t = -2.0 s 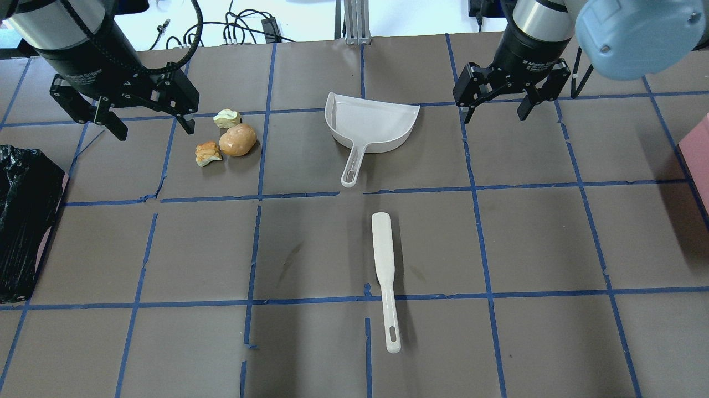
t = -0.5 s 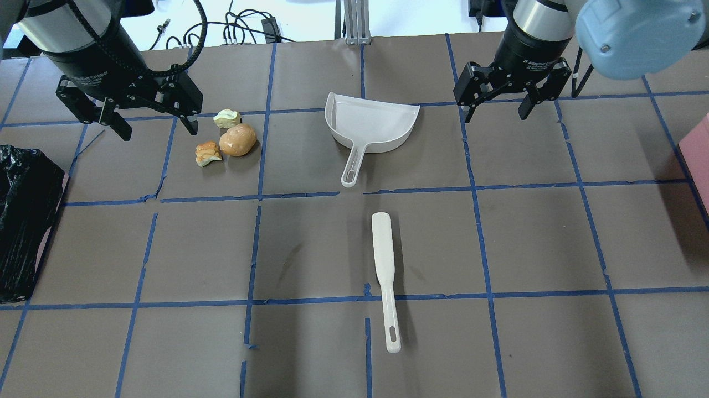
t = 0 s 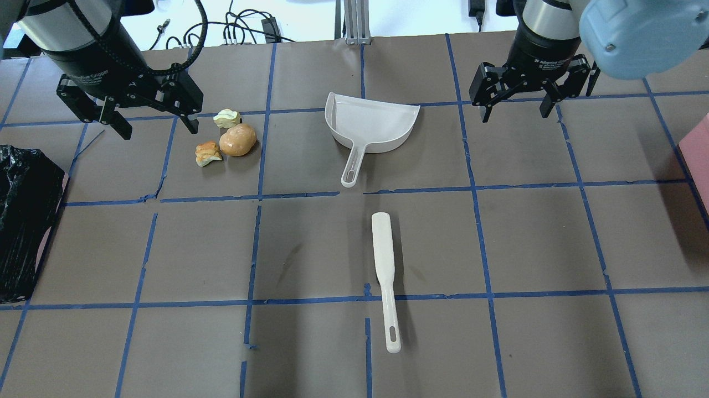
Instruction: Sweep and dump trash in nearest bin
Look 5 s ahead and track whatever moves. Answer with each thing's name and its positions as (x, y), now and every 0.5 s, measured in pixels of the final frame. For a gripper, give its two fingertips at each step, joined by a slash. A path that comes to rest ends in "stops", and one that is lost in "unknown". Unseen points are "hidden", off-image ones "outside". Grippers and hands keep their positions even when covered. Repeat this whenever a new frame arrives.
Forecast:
robot's left gripper: (135, 136)/(195, 130) (133, 135)/(194, 129) (135, 137)/(196, 131) (167, 146)/(224, 143) (231, 158)/(280, 160) (280, 145)/(322, 148) (312, 146)/(352, 148) (330, 158)/(370, 160) (340, 168)/(379, 170) (347, 171)/(373, 173) (353, 173)/(366, 174)
robot's right gripper: (485, 118)/(541, 114) (483, 118)/(538, 115) (477, 122)/(532, 118) (449, 144)/(503, 140) (415, 199)/(467, 194) (392, 252)/(442, 246) (377, 283)/(424, 276) (376, 304)/(422, 298) (375, 318)/(421, 312) (367, 320)/(413, 314) (371, 326)/(416, 319)

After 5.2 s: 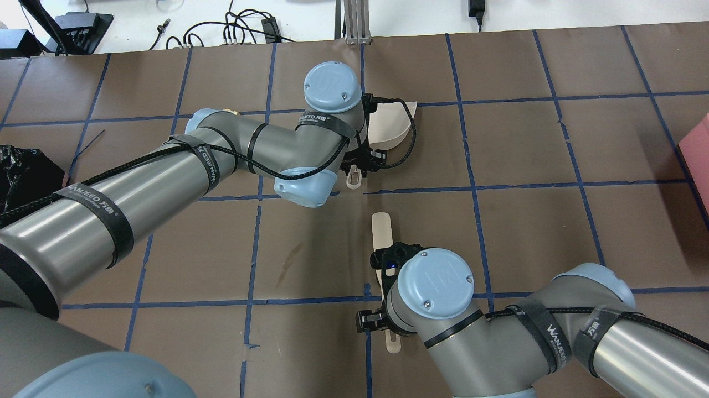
white dustpan: (368, 130) (361, 117) (340, 101) (273, 100) (206, 112) (153, 125) (125, 137) (124, 157) (121, 167) (130, 167) (136, 167)
white hand brush: (387, 280) (386, 278) (384, 274) (378, 263) (369, 244) (362, 232) (367, 243) (373, 254) (381, 262) stops
robot's left gripper: (353, 173)/(366, 174) (351, 163)/(365, 164) (314, 139)/(328, 141) (234, 131)/(248, 135) (139, 150)/(151, 156) (74, 161)/(84, 169) (39, 164)/(45, 175) (44, 166)/(45, 179) (45, 167)/(44, 179) (61, 164)/(59, 176) (69, 164)/(68, 176)
robot's right gripper: (371, 326)/(415, 319) (380, 328)/(406, 326) (383, 320)/(396, 319) (377, 308)/(390, 307) (367, 284)/(381, 283) (356, 260)/(369, 259) (365, 284)/(379, 283) (372, 298)/(382, 297) (366, 303)/(394, 302) (365, 302)/(399, 301) (369, 300)/(405, 298)

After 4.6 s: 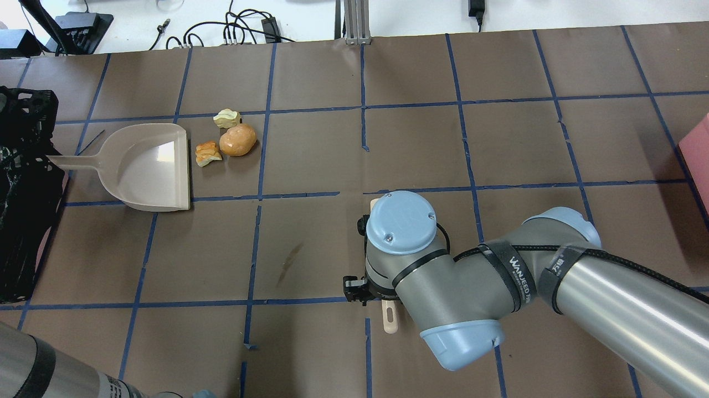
white dustpan: (133, 167) (136, 167) (138, 166) (140, 164) (146, 161) (152, 158) (153, 157) (158, 156) (162, 155) stops
white hand brush: (384, 263) (384, 263) (385, 263) (380, 252) (359, 212) (338, 172) (318, 141) (298, 122) (281, 123) (272, 128) (259, 135)
robot's left gripper: (63, 164)/(61, 175) (70, 164)/(68, 176) (70, 163)/(68, 175) (72, 161)/(71, 173) (82, 159)/(81, 171) (86, 161)/(85, 172) (85, 162)/(85, 173) (92, 161)/(92, 172) (97, 160)/(97, 171) stops
robot's right gripper: (365, 301)/(400, 300) (370, 300)/(406, 299) (376, 305)/(407, 303) (383, 304)/(397, 304) (365, 269)/(379, 268) (331, 208)/(344, 208) (307, 166)/(320, 166) (298, 163)/(310, 163) (277, 165)/(289, 166) (272, 172)/(284, 172) (257, 181)/(269, 181)

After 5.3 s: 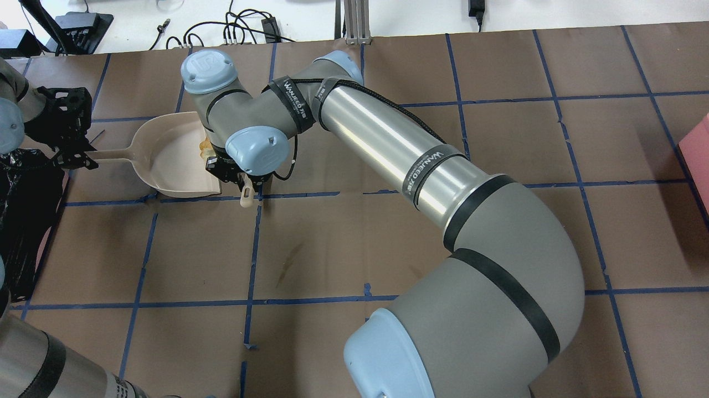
white hand brush: (248, 140) (224, 152) (197, 165) (197, 162) (216, 147) (239, 130) (254, 121) (256, 123) (233, 149) (202, 180) (181, 183)
bread chunk with orange crust: (211, 149) hidden hidden hidden (160, 148) (164, 145) (166, 144) (167, 145) hidden hidden hidden
pale bread chunk: hidden hidden hidden hidden hidden hidden hidden (227, 118) hidden (203, 123) (204, 122)
robot's right gripper: (245, 189)/(257, 189) (220, 198)/(232, 198) (185, 212)/(198, 213) (176, 213)/(189, 215) (205, 189)/(217, 190) (230, 173)/(243, 173) (250, 160)/(262, 160) (250, 166)/(261, 166) (227, 191)/(238, 191) (194, 218)/(206, 219) (165, 223)/(177, 225)

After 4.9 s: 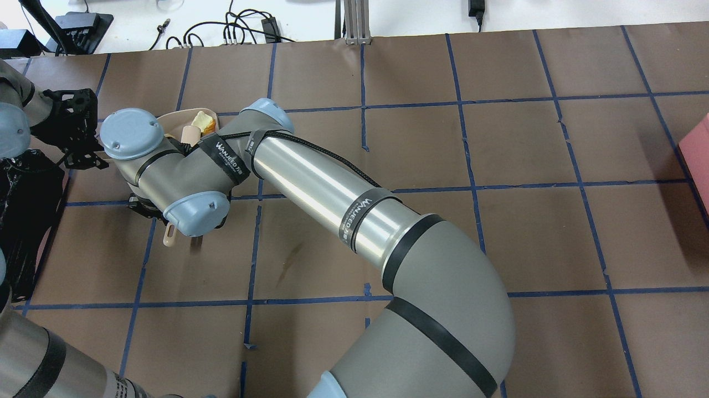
white dustpan: (173, 150) (175, 150) (178, 149) (183, 149) (181, 147) (165, 138) (113, 131) (43, 129) (0, 149) hidden hidden
white hand brush: (182, 184) (178, 180) (187, 170) (206, 150) (238, 133) (281, 151) (318, 203) (347, 249) (355, 264) (359, 271) (362, 269)
brown potato: hidden hidden hidden (185, 165) (181, 160) (164, 151) (111, 146) (41, 147) hidden hidden hidden
bread chunk with orange crust: hidden hidden hidden hidden (168, 143) (150, 137) (94, 134) (18, 136) hidden hidden hidden
pale bread chunk: (204, 123) (206, 122) (208, 121) hidden hidden (184, 107) (125, 98) (49, 94) hidden hidden hidden
robot's left gripper: (109, 158)/(109, 169) (112, 159)/(112, 170) (116, 160)/(116, 171) (120, 161)/(121, 172) (120, 161)/(121, 171) (101, 164)/(103, 174) (50, 163)/(54, 173) outside outside outside outside
robot's right gripper: (171, 222)/(183, 223) (165, 220)/(178, 221) (174, 211)/(187, 212) (195, 189)/(208, 190) (231, 163)/(244, 164) (274, 190)/(287, 191) (313, 254)/(327, 256) (338, 295)/(352, 296) (346, 307)/(359, 307) (350, 315)/(363, 314) (356, 310)/(369, 310)

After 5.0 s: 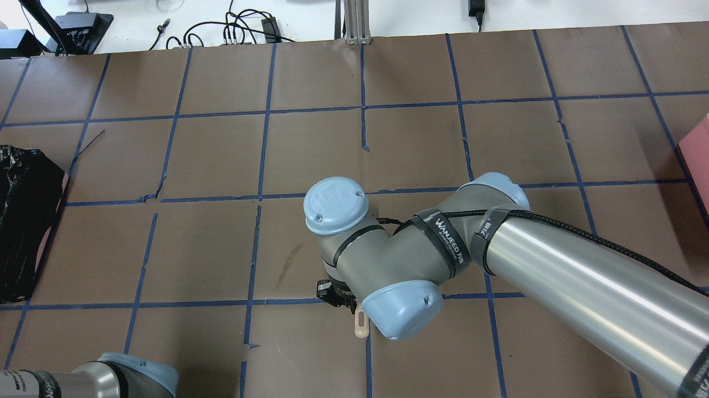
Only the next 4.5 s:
robot's right gripper: (356, 310)/(369, 310) (358, 308)/(371, 308) (360, 308)/(374, 308) (360, 311)/(374, 311) (358, 310)/(372, 310) (359, 311)/(372, 311) (361, 312)/(374, 311) (350, 305)/(386, 303) (340, 277)/(385, 275) (354, 222)/(403, 223)

